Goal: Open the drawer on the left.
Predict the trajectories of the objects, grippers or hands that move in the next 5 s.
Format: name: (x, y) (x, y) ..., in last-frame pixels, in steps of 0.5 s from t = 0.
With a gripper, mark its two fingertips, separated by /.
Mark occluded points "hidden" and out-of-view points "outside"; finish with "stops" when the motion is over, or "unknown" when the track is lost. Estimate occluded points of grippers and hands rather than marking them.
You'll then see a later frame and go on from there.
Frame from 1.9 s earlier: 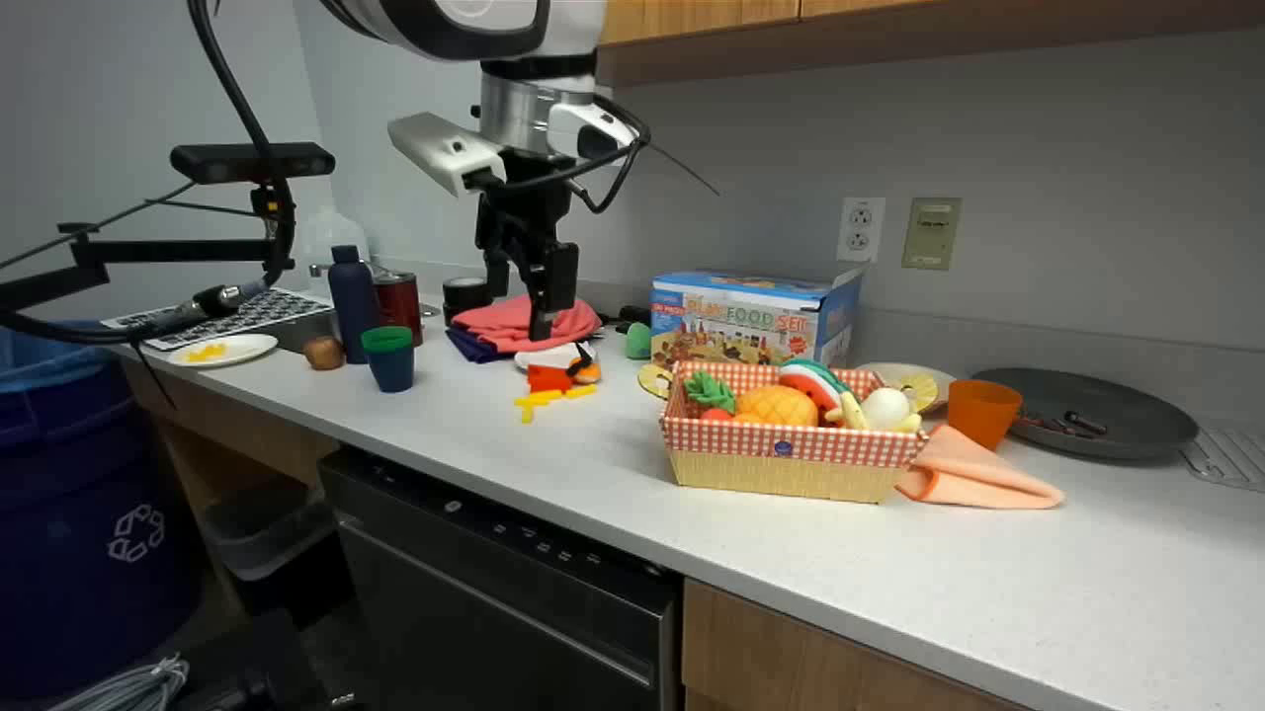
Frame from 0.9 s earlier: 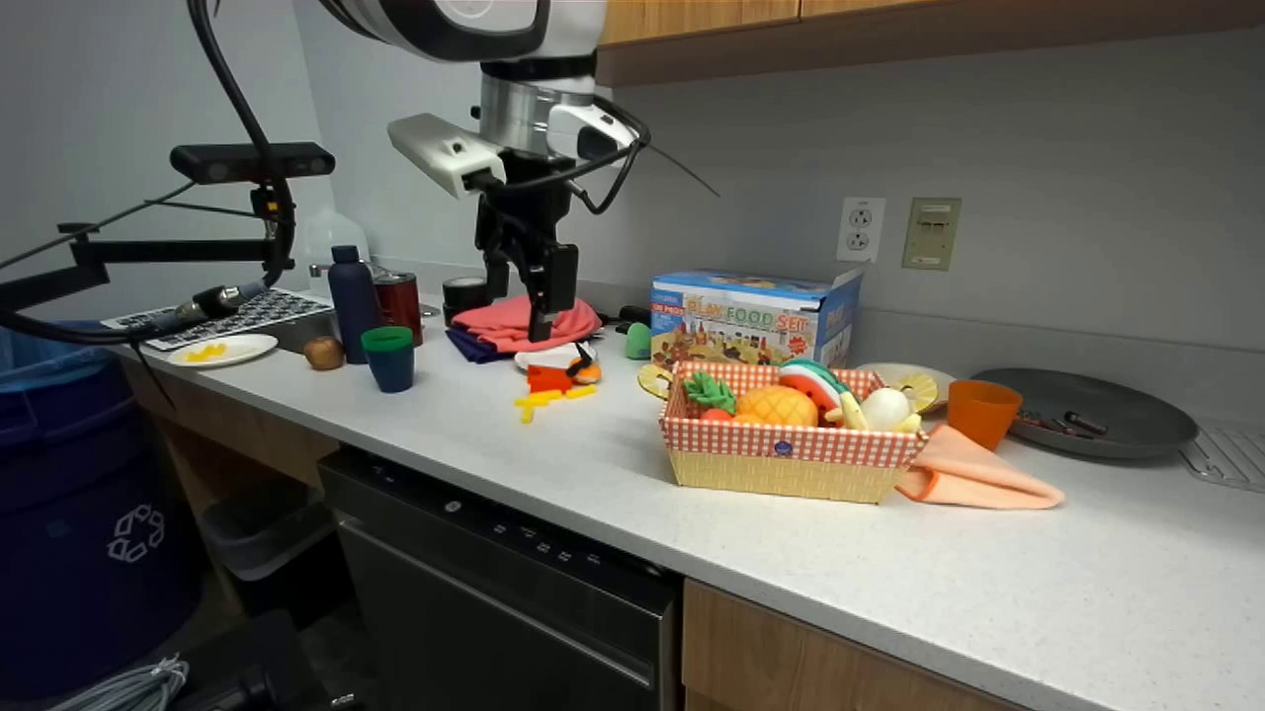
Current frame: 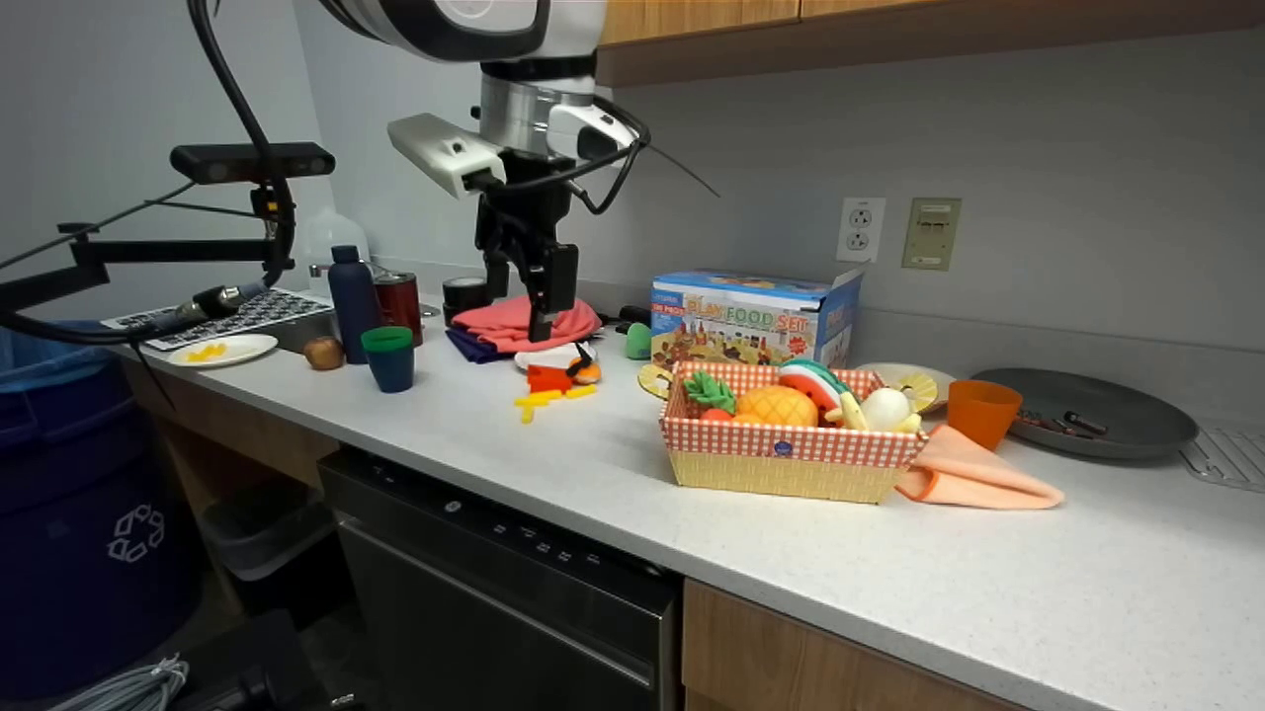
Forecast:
black robot gripper: (496, 296)/(540, 340) (573, 325)/(625, 374) (650, 354)/(710, 409) (713, 378)/(780, 438) (719, 383)/(786, 444) (791, 476)/(866, 574) (866, 576)/(951, 688) (919, 652)/(1021, 705) (939, 684)/(1046, 709) outside outside

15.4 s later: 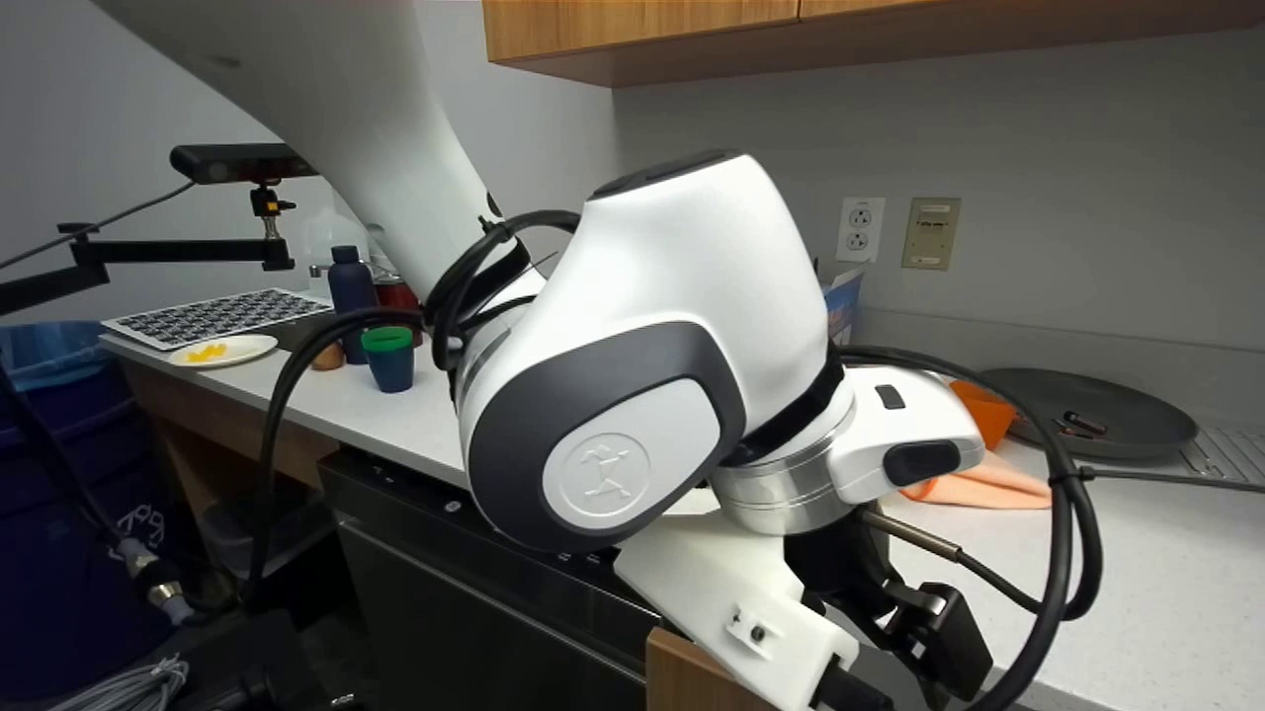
black robot gripper: (878, 666)/(961, 709) (848, 623)/(920, 685) (846, 616)/(915, 679) (846, 612)/(913, 675) (844, 612)/(909, 675) (846, 664)/(917, 709) outside outside outside outside outside

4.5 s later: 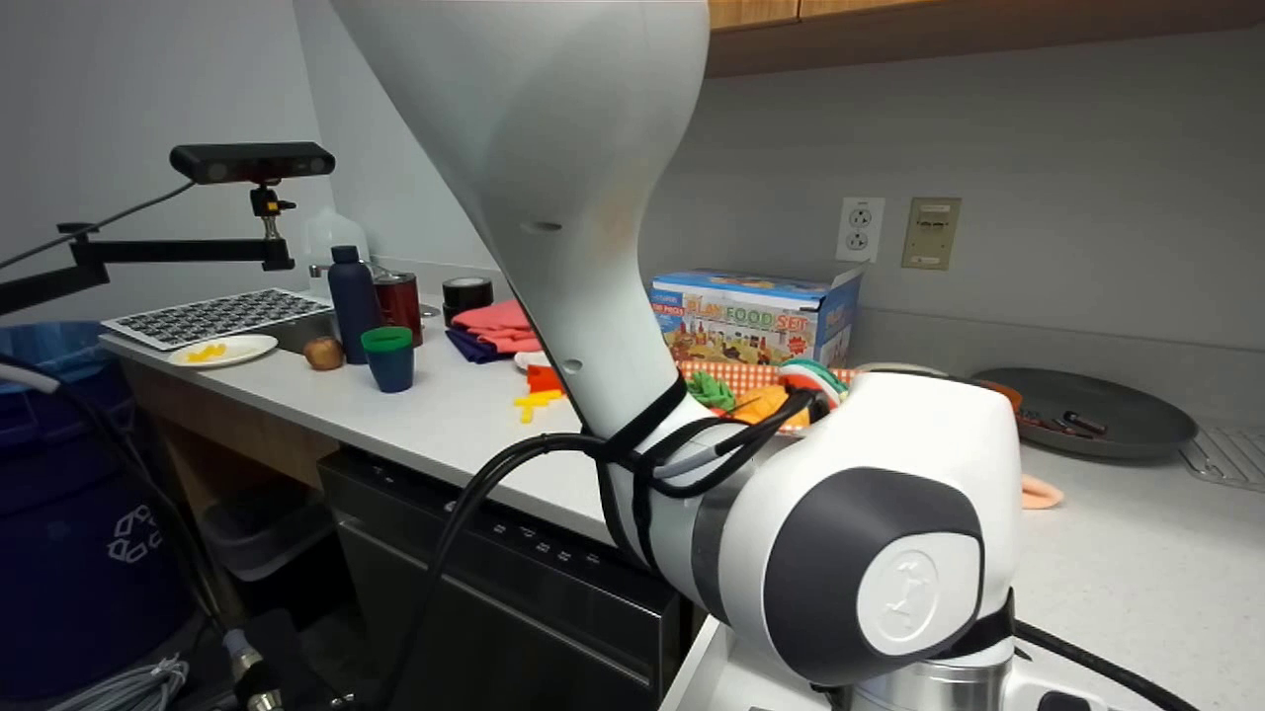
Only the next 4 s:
black robot gripper: outside outside outside (812, 677)/(945, 709) (790, 661)/(904, 709) (767, 644)/(864, 709) stops

